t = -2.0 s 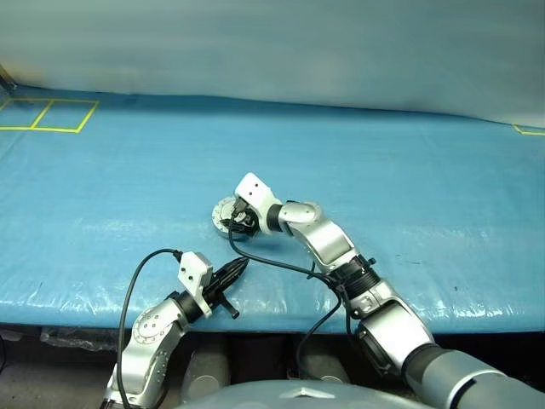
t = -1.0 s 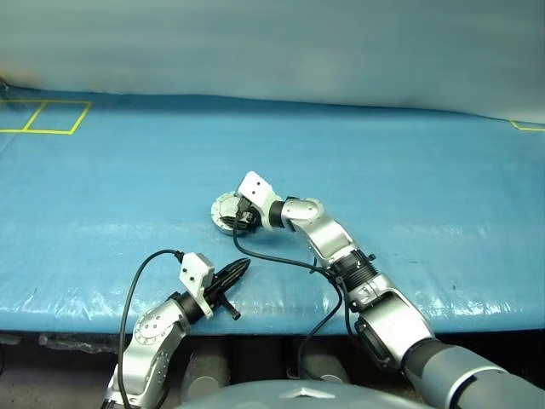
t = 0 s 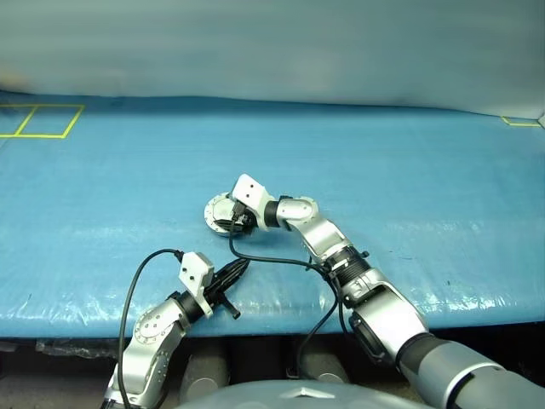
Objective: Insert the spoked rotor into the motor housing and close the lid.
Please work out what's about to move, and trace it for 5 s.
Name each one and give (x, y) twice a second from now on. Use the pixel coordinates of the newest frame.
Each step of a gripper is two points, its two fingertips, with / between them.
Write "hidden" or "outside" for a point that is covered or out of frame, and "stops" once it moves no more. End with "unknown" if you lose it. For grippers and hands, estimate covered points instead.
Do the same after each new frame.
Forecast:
round silver lid: (225, 212) (221, 212) (216, 214) (212, 216) (210, 217) (209, 214) (220, 202) (241, 193) (245, 192) (249, 195) (263, 207)
silver motor housing: (226, 216) (222, 216) (217, 218) (213, 220) (211, 221) (210, 219) (221, 206) (242, 198) (245, 198) (250, 200) (263, 212)
right gripper: (214, 222)/(224, 202) (210, 222)/(221, 202) (207, 225)/(215, 203) (203, 227)/(211, 202) (201, 230)/(208, 201) (199, 223)/(211, 200) (210, 206)/(224, 190) (227, 192)/(245, 181) (231, 191)/(250, 180) (237, 194)/(254, 182) (251, 205)/(268, 194)

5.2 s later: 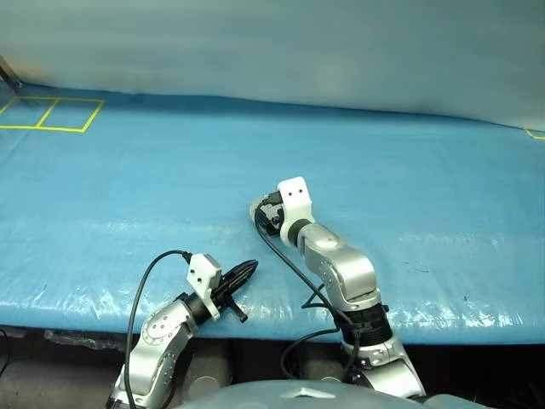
round silver lid: (269, 212) (282, 223) (287, 228) (287, 228) (287, 227) (288, 226) (287, 226) (284, 225) (283, 222) stops
silver motor housing: (269, 217) (282, 228) (287, 233) (287, 233) (287, 232) (288, 232) (287, 231) (284, 230) (283, 227) stops
right gripper: (257, 210)/(274, 199) (269, 222)/(288, 210) (274, 226)/(292, 215) (274, 227)/(291, 215) (274, 227)/(291, 215) (275, 227)/(291, 214) (274, 229)/(294, 210) (272, 229)/(290, 209) (271, 227)/(289, 206) stops

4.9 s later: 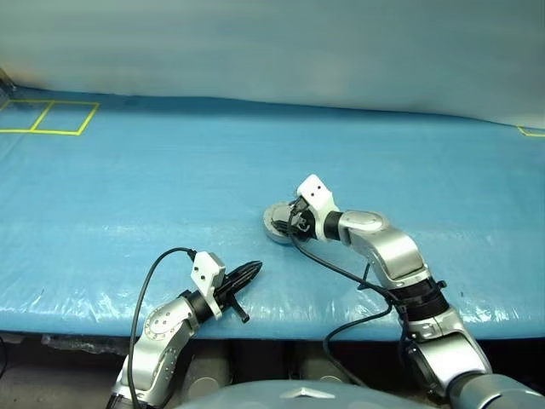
round silver lid: (284, 220) (283, 216) (286, 217) (285, 218) (283, 216) (281, 219) (273, 234) (265, 250) (267, 249) (269, 242) (268, 242)
silver motor housing: (284, 225) (283, 221) (286, 221) (285, 221) (283, 220) (281, 222) (273, 238) (265, 253) stops
left gripper: (262, 262)/(260, 261) (263, 263)/(260, 261) (264, 264)/(262, 262) (265, 265)/(262, 264) (265, 267)/(262, 265) (265, 267)/(262, 265) (260, 269)/(257, 267) (255, 271)/(252, 269) (240, 271)/(238, 270) stops
right gripper: (272, 222)/(290, 204) (272, 224)/(285, 199) (275, 227)/(286, 200) (274, 228)/(284, 201) (272, 228)/(281, 200) (271, 228)/(281, 203) (262, 244)/(274, 218) (254, 260)/(267, 233) (256, 261)/(267, 231) (260, 255)/(265, 223) (259, 255)/(263, 223)

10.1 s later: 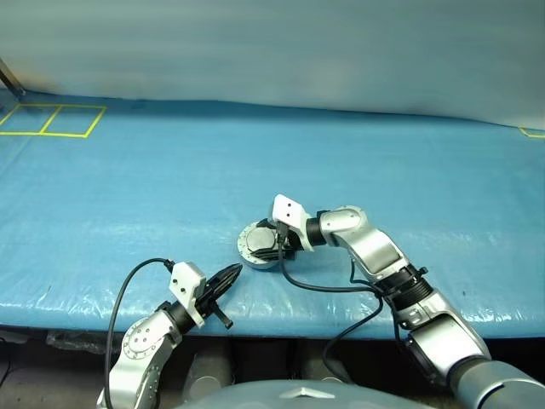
left gripper: (243, 265)/(240, 263) (244, 263)/(241, 262) (243, 265)/(240, 263) (243, 247)/(241, 248) (244, 225)/(241, 229) (248, 239)/(244, 243) stops
right gripper: (251, 253)/(257, 224) (252, 257)/(257, 227) (254, 260)/(256, 228) (253, 259)/(256, 228) (252, 258)/(256, 227) (253, 258)/(257, 227) (256, 262)/(261, 227) (270, 261)/(284, 233) (277, 254)/(291, 249) (272, 252)/(278, 262) (274, 252)/(278, 262)

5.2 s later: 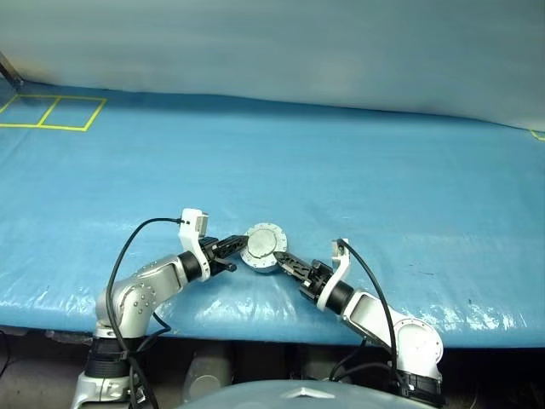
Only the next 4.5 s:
round silver lid: (264, 245) (263, 231) (264, 204) (251, 197) (242, 213) (235, 219) (214, 200) (201, 172) (201, 169) (192, 181)
silver motor housing: (264, 251) (263, 237) (264, 210) (251, 203) (243, 218) (236, 223) (215, 204) (202, 177) (202, 174) (192, 187)
left gripper: (249, 237)/(245, 242) (222, 225)/(220, 231) (220, 212)/(220, 226) (239, 199)/(243, 223) (240, 197)/(242, 222) (236, 201)/(237, 220) (215, 184)/(217, 201) (202, 156)/(204, 176) (203, 158)/(202, 180) (182, 203)/(178, 210)
right gripper: (274, 252)/(278, 262) (274, 239)/(277, 250) (275, 214)/(276, 226) (264, 207)/(266, 220) (256, 221)/(260, 234) (255, 230)/(259, 241) (256, 234)/(271, 235) (262, 239)/(292, 225) (263, 245)/(292, 232) (261, 256)/(289, 242)

